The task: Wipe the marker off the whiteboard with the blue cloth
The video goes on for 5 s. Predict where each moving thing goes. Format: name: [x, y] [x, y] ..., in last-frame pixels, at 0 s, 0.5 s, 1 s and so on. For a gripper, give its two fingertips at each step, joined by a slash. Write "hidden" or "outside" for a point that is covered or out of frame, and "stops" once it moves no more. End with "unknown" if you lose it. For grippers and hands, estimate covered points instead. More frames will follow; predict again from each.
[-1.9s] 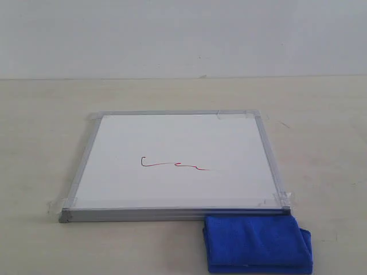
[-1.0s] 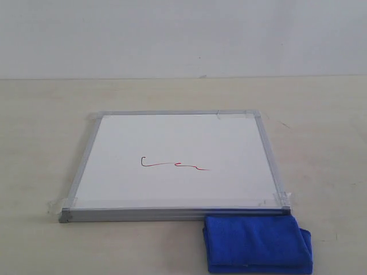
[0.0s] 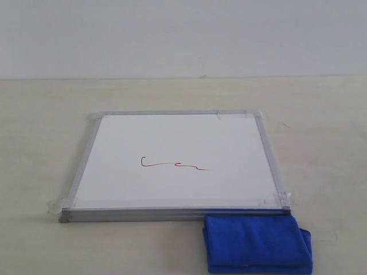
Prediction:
blue cloth: [258, 244] [258, 244] [258, 244] [258, 244] [258, 244] [258, 244] [258, 244] [258, 243] [257, 241] [227, 221] [229, 174]
robot's right gripper: outside outside [284, 138]/[287, 133] [269, 253]/[266, 205] [260, 266]/[249, 217] [250, 267]/[240, 220] [249, 267]/[240, 220] [251, 273]/[242, 227] [246, 259]/[243, 237] [195, 197]/[198, 188] [221, 143]/[227, 138]

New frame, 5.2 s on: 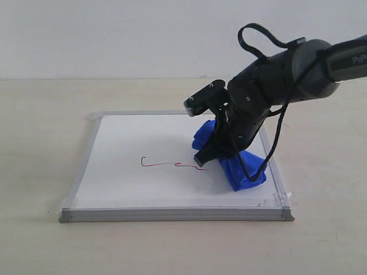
blue cloth: [230, 156] [176, 180] [227, 158] [200, 161] [188, 162] [180, 161] [171, 160] [155, 165] [138, 170] [172, 148] [139, 160]
robot's right gripper: [220, 154]/[226, 150] [163, 193]/[169, 186] [214, 161]/[221, 157] [168, 177]/[174, 172] [191, 161]/[197, 157] [164, 168]/[170, 163] [161, 164]/[167, 159] [177, 147]/[182, 143] [128, 170]/[134, 165] [162, 150]/[168, 146] [118, 173]/[124, 167]

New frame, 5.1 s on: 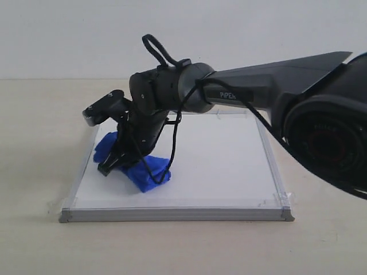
blue cloth: [132, 162] [112, 174] [153, 152] [185, 148] [172, 160] [201, 143] [251, 134] [280, 148] [291, 154] stops
robot's right gripper: [126, 165]/[132, 160] [102, 178]/[108, 172] [139, 160]/[145, 155] [180, 147]/[185, 142] [136, 174]/[142, 169] [174, 141]/[181, 136] [281, 131]/[289, 130] [279, 149]/[287, 148] [283, 149]/[291, 148] [270, 149]/[298, 144] [295, 136]/[296, 136]

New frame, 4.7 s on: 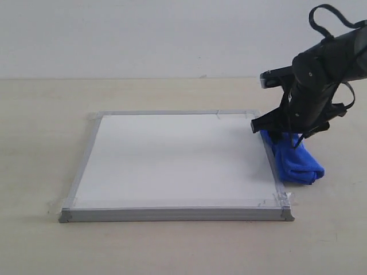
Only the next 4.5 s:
robot's right gripper: [271, 141]/[301, 136] [291, 149]/[292, 149] [309, 110]/[310, 110] [355, 113]/[356, 113] outside outside outside outside outside outside

